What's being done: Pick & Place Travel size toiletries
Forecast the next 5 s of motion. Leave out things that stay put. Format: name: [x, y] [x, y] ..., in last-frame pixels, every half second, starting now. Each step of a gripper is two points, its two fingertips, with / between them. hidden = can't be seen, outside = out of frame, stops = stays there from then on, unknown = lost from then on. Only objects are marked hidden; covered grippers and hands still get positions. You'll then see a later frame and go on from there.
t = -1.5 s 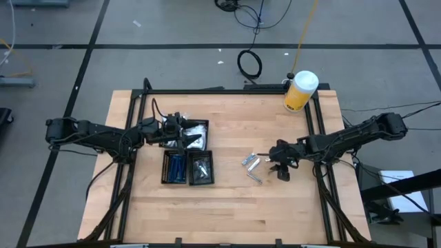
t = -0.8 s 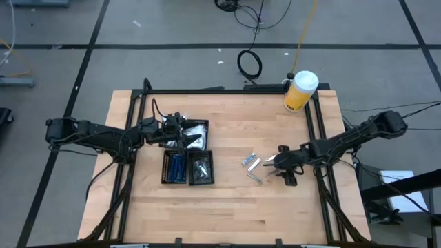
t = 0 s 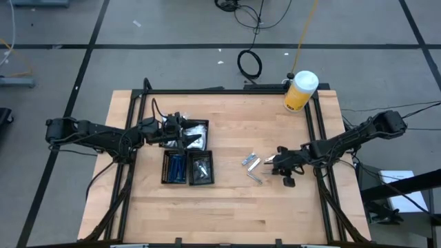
small metal nail clipper: [269, 163] [256, 156] [242, 149] [236, 151] [236, 151] [236, 149] [225, 152] [204, 163] [201, 169] stops
robot's left gripper: [201, 124]/[202, 135] [201, 124]/[202, 135] [208, 133]/[209, 145] [231, 142]/[231, 155] [238, 143]/[238, 155] [238, 149]/[238, 150] [232, 147]/[232, 148] [205, 163]/[205, 164] [200, 164]/[201, 165] [203, 161]/[206, 168] [212, 154]/[212, 166]
robot's right gripper: [272, 173]/[272, 172] [252, 155]/[252, 154] [243, 149]/[243, 147] [237, 153]/[237, 151] [237, 152]/[237, 151] [237, 153]/[237, 151] [238, 158]/[238, 147] [238, 154]/[239, 143] [238, 154]/[239, 143] [243, 154]/[244, 144] [265, 156]/[268, 147]

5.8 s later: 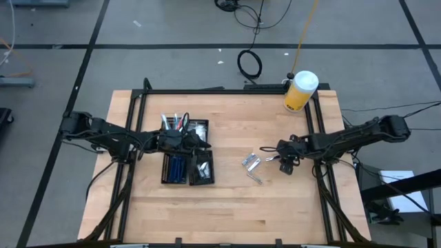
silver nail clipper: [272, 158] [266, 165] [266, 165] [265, 163] [257, 154] [247, 154] [240, 152] [233, 149] [223, 156] [213, 162] [203, 168]
robot's left gripper: [212, 147]/[213, 159] [212, 147]/[213, 158] [212, 145]/[213, 156] [212, 145]/[213, 156] [213, 143]/[214, 155] [216, 134]/[218, 148] [233, 140]/[233, 154] [239, 141]/[239, 156] [239, 150]/[239, 152] [229, 148]/[229, 150] [205, 167]/[206, 168]
robot's right gripper: [280, 161]/[283, 155] [273, 169]/[273, 164] [273, 168]/[274, 164] [271, 165]/[271, 163] [258, 156]/[258, 153] [249, 155]/[249, 152] [236, 150]/[236, 148] [235, 151]/[235, 148] [235, 151]/[235, 148] [239, 151]/[241, 138] [242, 146]/[245, 134]

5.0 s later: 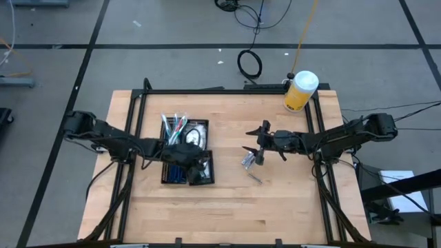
slim metal nail clipper: [255, 178] [255, 178] [255, 178] [255, 178] [255, 178] [253, 177] [251, 177] [251, 178] [252, 179] [252, 180] [247, 158]
robot's left gripper: [205, 167]/[206, 168] [201, 167]/[203, 171] [206, 162]/[208, 170] [216, 141]/[216, 151] [218, 116]/[221, 129] [219, 115]/[222, 125] [219, 117]/[222, 127] [219, 119]/[222, 129] [219, 119]/[222, 129] [219, 119]/[222, 129] [223, 134]/[222, 146]
robot's right gripper: [242, 146]/[245, 134] [242, 146]/[245, 134] [246, 157]/[248, 145] [256, 179]/[257, 168] [258, 184]/[259, 173] [259, 179]/[260, 175] [257, 178]/[258, 173] [257, 182]/[257, 176] [261, 179]/[262, 175] [264, 175]/[264, 174] [244, 158]/[244, 157]

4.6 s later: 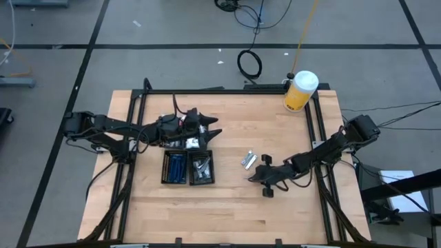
slim metal nail clipper: [252, 180] [245, 153] [249, 158] [249, 158] [249, 158] [249, 158] [250, 155] [232, 164] [214, 168] [206, 165] [204, 168]
robot's left gripper: [219, 120]/[222, 130] [223, 137]/[222, 150] [232, 150]/[231, 164] [248, 146]/[247, 160] [250, 152]/[249, 166] [252, 151]/[250, 163] [251, 153]/[251, 154] [234, 155]/[234, 155] [213, 165]/[213, 166] [207, 165]/[207, 165] [202, 160]/[205, 166]
robot's right gripper: [260, 175]/[260, 174] [245, 154]/[245, 152] [248, 160]/[248, 158] [249, 160]/[249, 159] [249, 160]/[249, 159] [249, 160]/[249, 159] [249, 159]/[249, 158] [247, 161]/[249, 150] stops

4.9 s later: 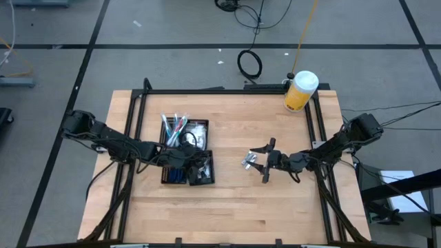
large silver nail clipper: [251, 162] [251, 162] [247, 171] [245, 173] [245, 173] [245, 174] [245, 177] [244, 178] [242, 177] [243, 175] [245, 170]
robot's left gripper: [203, 161]/[205, 165] [214, 158]/[215, 167] [220, 154]/[220, 165] [219, 153]/[220, 164] [219, 153]/[220, 164] [219, 153]/[220, 164] [219, 153]/[219, 164] [219, 153]/[219, 164] [219, 153]/[219, 164] [219, 154]/[220, 166] [229, 155]/[228, 168]
robot's right gripper: [247, 161]/[249, 150] [250, 160]/[253, 151] [253, 175]/[254, 166] [253, 173]/[254, 163] [252, 172]/[252, 163] [248, 176]/[248, 166] [251, 185]/[249, 175] [250, 183]/[249, 175] [250, 179]/[250, 177] [245, 166]/[245, 163] [251, 166]/[251, 163]

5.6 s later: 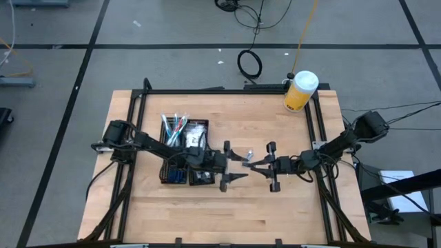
large silver nail clipper: [248, 165] [245, 165] [242, 164] [236, 164] [221, 165] [205, 166] stops
blue and silver nail clipper: [247, 158] [247, 158] [247, 158] [247, 158] [247, 158] [247, 158] [247, 158] [247, 158] [249, 165] [251, 173] [253, 179]
robot's left gripper: [249, 161]/[248, 174] [251, 161]/[251, 175] [251, 168]/[251, 169] [233, 161]/[233, 163] [210, 166]/[210, 167] [203, 168]/[204, 172] [203, 163]/[205, 172] [221, 153]/[222, 162] stops
robot's right gripper: [251, 168]/[251, 165] [250, 168]/[250, 166] [250, 170]/[250, 166] [247, 168]/[249, 155] [247, 167]/[249, 156] [247, 166]/[248, 155] [247, 167]/[249, 156] [248, 162]/[250, 153] [248, 166]/[249, 158] [251, 186]/[249, 177] [253, 191]/[252, 184]

